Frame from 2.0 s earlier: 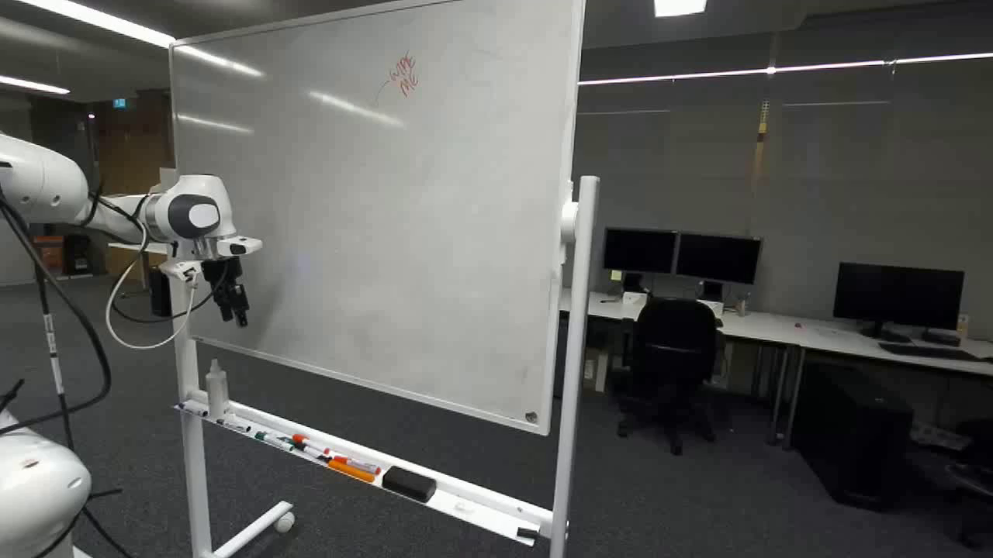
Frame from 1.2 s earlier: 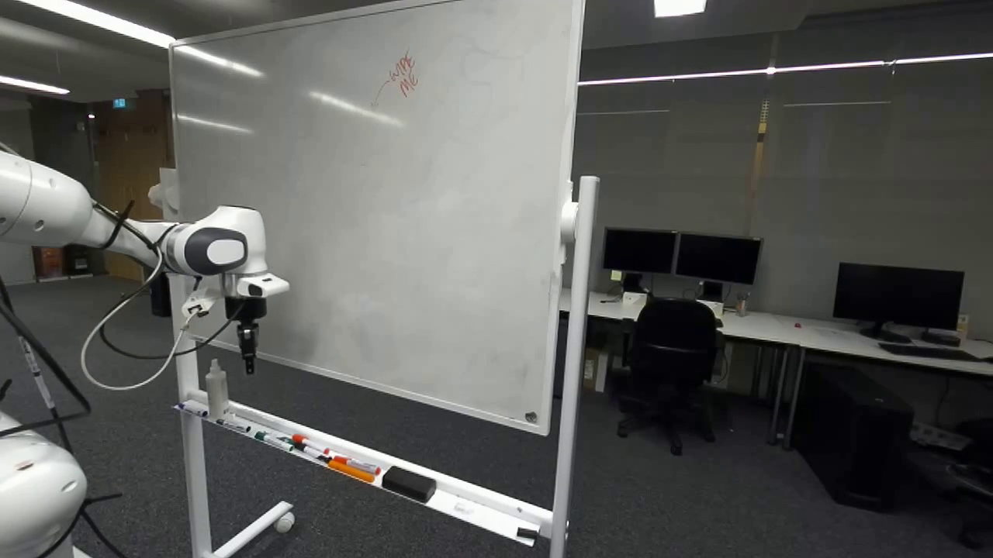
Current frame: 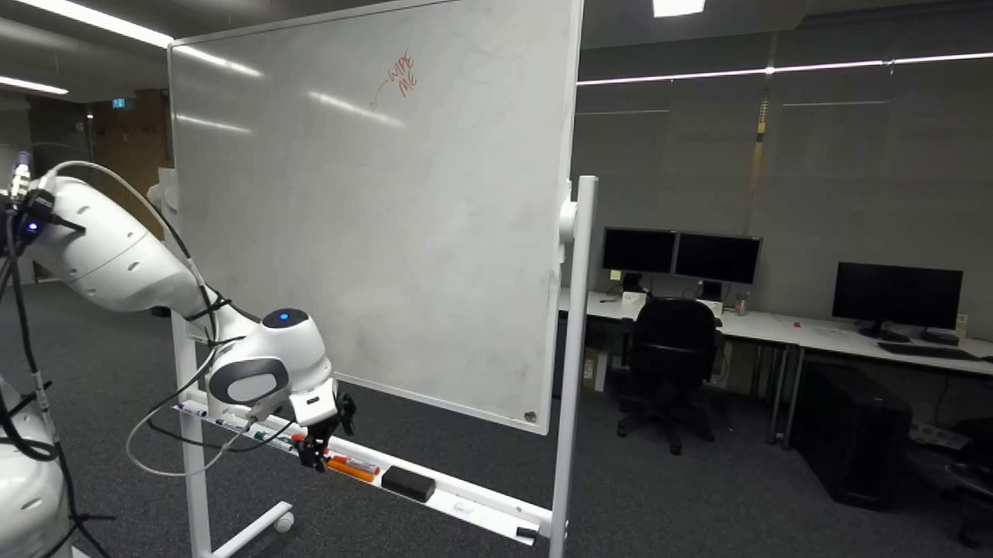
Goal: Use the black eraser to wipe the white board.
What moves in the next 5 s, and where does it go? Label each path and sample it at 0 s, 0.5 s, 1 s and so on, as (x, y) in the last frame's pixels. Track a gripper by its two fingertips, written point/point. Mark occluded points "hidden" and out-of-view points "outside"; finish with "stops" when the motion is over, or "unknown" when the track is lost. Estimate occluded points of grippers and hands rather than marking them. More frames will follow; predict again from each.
gripper: (324, 469)/(349, 435) (341, 488)/(365, 455) (361, 478)/(379, 446) (365, 470)/(382, 440) (365, 471)/(383, 441) (380, 489)/(401, 460) (395, 491)/(415, 463) (402, 490)/(415, 471) (401, 493)/(415, 473) (403, 491)/(415, 474) (393, 492)/(405, 476)

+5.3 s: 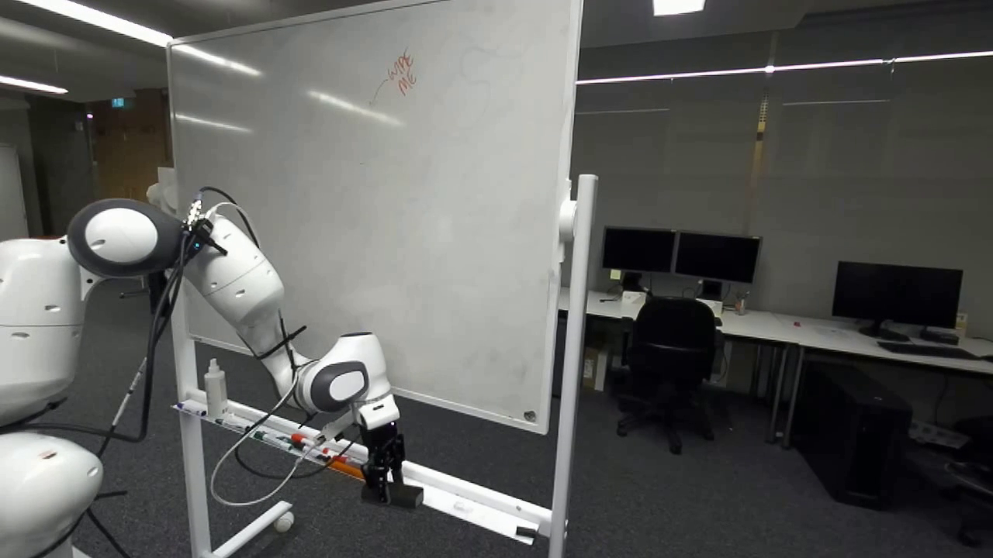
black eraser: (393, 494) (389, 479) (369, 438) (337, 377) (315, 327) (310, 280) (316, 227) (320, 164) (322, 95) (323, 78) (324, 83)
gripper: (387, 501)/(399, 486) (387, 487)/(395, 472) (370, 442)/(376, 429) (341, 387)/(344, 374) (314, 321)/(314, 307) (312, 317)/(311, 303) (321, 253)/(314, 238) (333, 155)/(320, 142) (331, 78)/(315, 72) (332, 79)/(316, 72) (330, 94)/(312, 88)

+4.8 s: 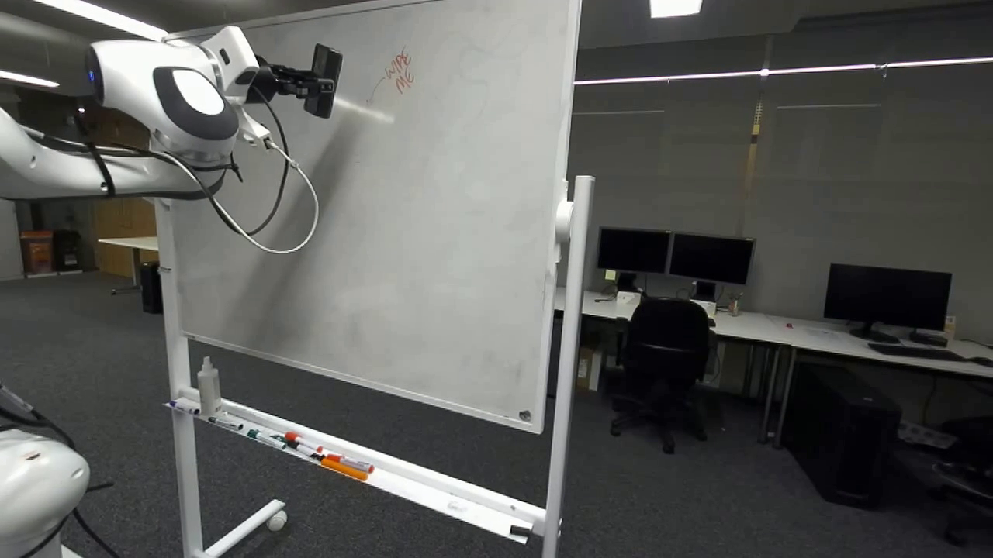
black eraser: (323, 81) (327, 86) (344, 65) (350, 69) (356, 72) (362, 75) (379, 71) (411, 68) (416, 69) (391, 61) (362, 69)
gripper: (332, 83)/(315, 76) (337, 91)/(318, 86) (355, 65)/(336, 61) (362, 70)/(342, 66) (369, 82)/(351, 79) (373, 80)/(354, 77) (391, 70)/(372, 67) (426, 70)/(408, 66) (429, 69)/(411, 65) (404, 60)/(386, 58) (364, 71)/(345, 71)

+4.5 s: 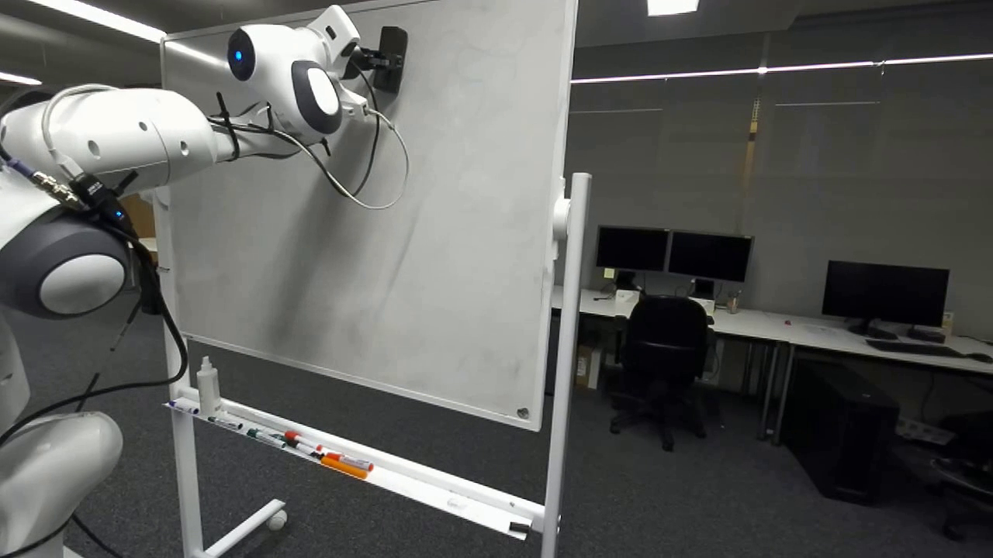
black eraser: (389, 60) (360, 69) (354, 71) (397, 71) (423, 75) (381, 80) (323, 101) (332, 110) (357, 106) (364, 104) (371, 102)
gripper: (402, 60)/(384, 58) (362, 72)/(343, 72) (362, 71)/(343, 71) (416, 67)/(397, 67) (440, 77)/(421, 74) (405, 76)/(385, 74) (327, 104)/(307, 103) (334, 112)/(315, 112) (410, 98)/(392, 95) (431, 105)/(414, 100) (384, 105)/(366, 101)

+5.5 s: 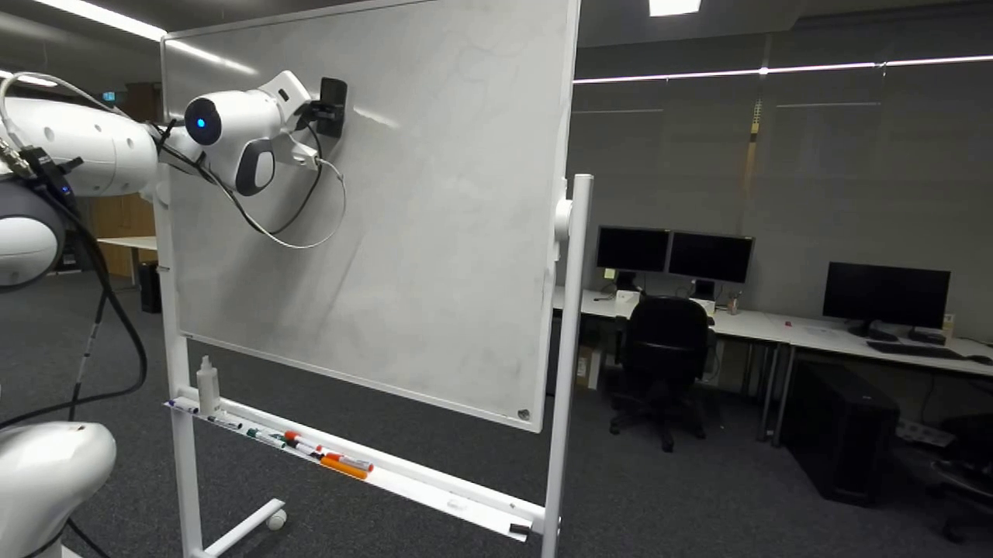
black eraser: (330, 107) (346, 108) (378, 112) (377, 129) (366, 141) (373, 131) (365, 107) (363, 132) (359, 195) (350, 206) (345, 186)
gripper: (344, 110)/(326, 107) (357, 111)/(338, 108) (404, 114)/(385, 109) (388, 125)/(370, 120) (373, 159)/(356, 158) (382, 139)/(367, 138) (376, 101)/(361, 99) (375, 121)/(362, 122) (372, 206)/(360, 209) (360, 218)/(348, 221) (354, 155)/(342, 156)

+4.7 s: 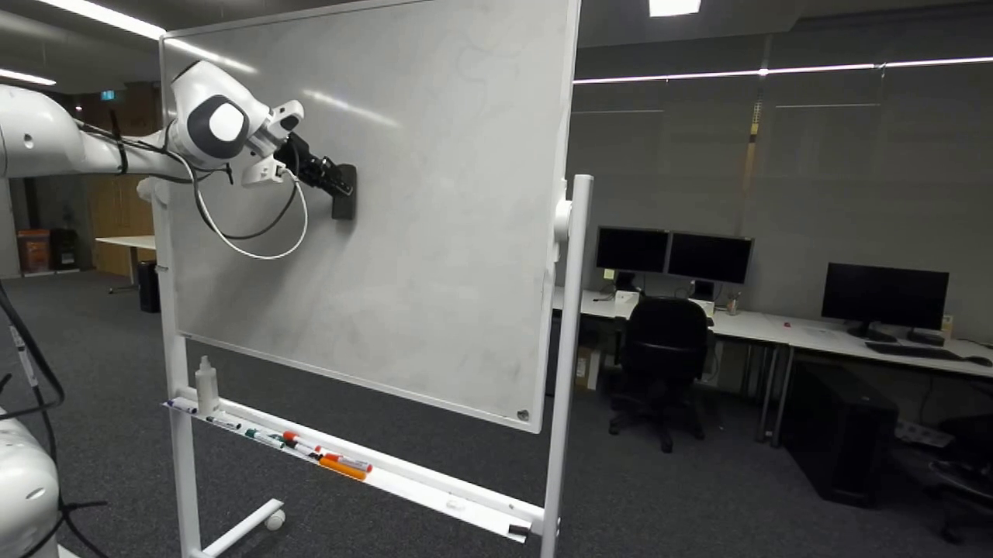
black eraser: (344, 192) (346, 181) (343, 192) (331, 217) (288, 185) (261, 192) (295, 203) (332, 213) (322, 228) (297, 286) (284, 328)
gripper: (355, 190)/(342, 193) (360, 156)/(347, 157) (355, 194)/(342, 195) (345, 221)/(331, 223) (308, 185)/(290, 190) (269, 192)/(247, 195) (319, 217)/(298, 218) (349, 212)/(329, 212) (337, 232)/(319, 229) (305, 294)/(297, 286) (290, 336)/(292, 326)

